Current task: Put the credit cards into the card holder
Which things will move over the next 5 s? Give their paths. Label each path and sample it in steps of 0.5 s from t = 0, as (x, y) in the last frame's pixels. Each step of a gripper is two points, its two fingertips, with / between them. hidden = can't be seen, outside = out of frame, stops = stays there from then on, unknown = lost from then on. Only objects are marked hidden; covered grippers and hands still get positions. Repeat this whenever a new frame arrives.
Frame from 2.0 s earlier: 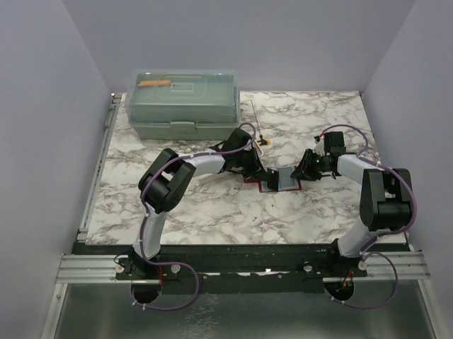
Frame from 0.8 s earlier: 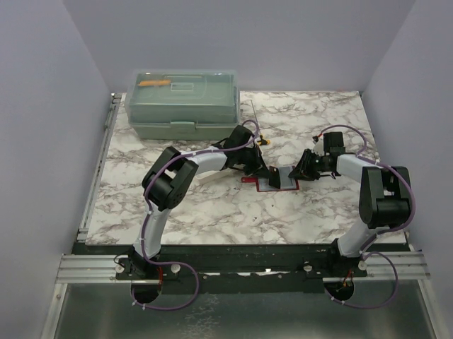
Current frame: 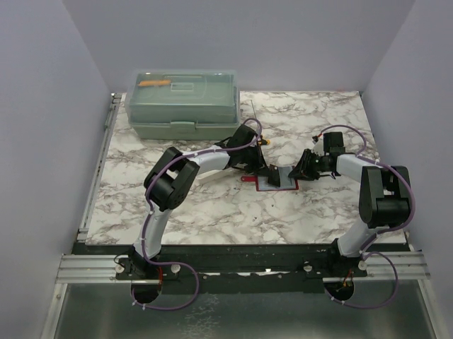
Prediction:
robot's left gripper: (270, 173)/(270, 173) (269, 173)/(269, 173) (272, 173)/(273, 172) (270, 172)/(270, 172) (269, 171)/(269, 171) (271, 172)/(271, 172) (273, 172)/(273, 172) (277, 176)/(279, 175) (274, 181)/(281, 180) stops

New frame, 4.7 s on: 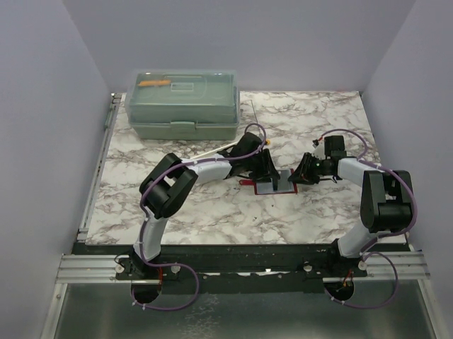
red card holder: (274, 182) (274, 182) (274, 182) (276, 183) (277, 184) (278, 184) (278, 184) (272, 185) (268, 186) stops
black credit card: (275, 182) (275, 182) (276, 182) (279, 182) (281, 182) (283, 182) (285, 182) hidden hidden hidden hidden
robot's left gripper: (272, 180)/(280, 177) (276, 183)/(285, 180) (269, 179)/(279, 176) (279, 180)/(289, 177) (262, 185)/(278, 183) (240, 196)/(256, 193) (254, 190)/(267, 188) (254, 189)/(267, 187) (256, 193)/(270, 191) (236, 202)/(253, 199) (237, 190)/(245, 187)
robot's right gripper: (289, 179)/(292, 181) (288, 179)/(293, 182) (291, 176)/(296, 180) (289, 180)/(293, 183) (290, 176)/(298, 180) (286, 175)/(299, 180) (286, 172)/(299, 178) (280, 177)/(288, 183) (268, 176)/(274, 182) (264, 182)/(269, 187) (266, 186)/(268, 188)

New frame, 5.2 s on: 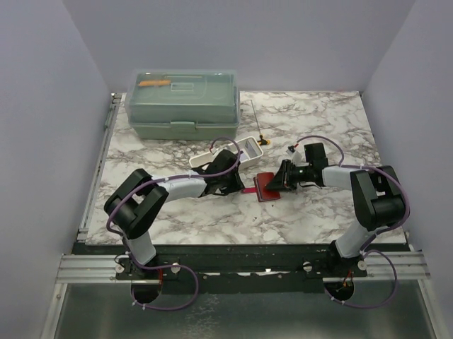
red card holder: (266, 187) (266, 187) (266, 187) (266, 187) (266, 187) (266, 187) (262, 189) (257, 192) stops
robot's left gripper: (239, 189)/(244, 187) (244, 188)/(247, 187) (242, 190)/(247, 189) (241, 191)/(248, 189) (243, 192)/(246, 191) (247, 187)/(247, 187) (249, 186)/(249, 186) (253, 186)/(253, 186) (254, 191)/(254, 191) stops

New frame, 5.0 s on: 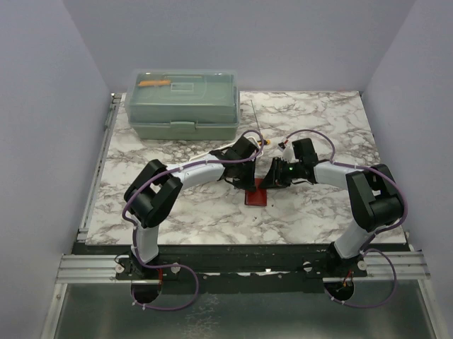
robot's left gripper: (256, 191)/(256, 191) (256, 191)/(256, 191) (255, 194)/(255, 194) (254, 195)/(254, 195) (254, 194)/(255, 194) (255, 191)/(267, 192) (247, 189)/(260, 190) (240, 184)/(249, 183) (245, 187)/(248, 187) stops
robot's right gripper: (260, 186)/(262, 187) (260, 186)/(262, 187) (260, 186)/(262, 187) (260, 185)/(263, 186) (277, 171)/(284, 173) (271, 184)/(277, 187) (265, 185)/(270, 188) (262, 186)/(265, 187) (262, 186)/(264, 187) stops

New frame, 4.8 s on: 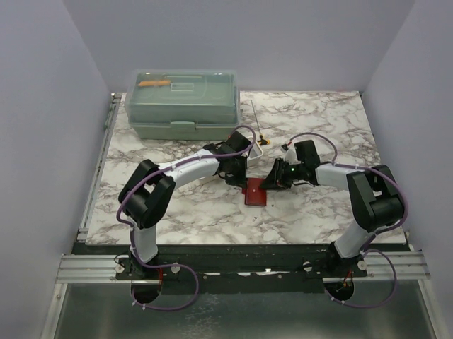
red card holder: (256, 192) (255, 192) (254, 191) (254, 191) (254, 191) (254, 191) (254, 191) (254, 191) (254, 191) (260, 193) (267, 197)
robot's left gripper: (246, 187)/(246, 187) (249, 187)/(249, 187) (252, 190)/(252, 190) (252, 190)/(252, 190) (253, 190)/(253, 190) (254, 191)/(254, 191) (253, 193)/(253, 193) (253, 194)/(253, 194) (252, 194)/(252, 194) (254, 192)/(256, 193) (268, 196)/(274, 197)
robot's right gripper: (260, 186)/(262, 187) (259, 186)/(261, 187) (258, 186)/(260, 187) (258, 186)/(260, 187) (258, 186)/(260, 187) (257, 186)/(260, 187) (257, 186)/(260, 187) (258, 185)/(260, 187) (285, 168)/(291, 171) (277, 181)/(281, 183) (268, 182)/(272, 184)

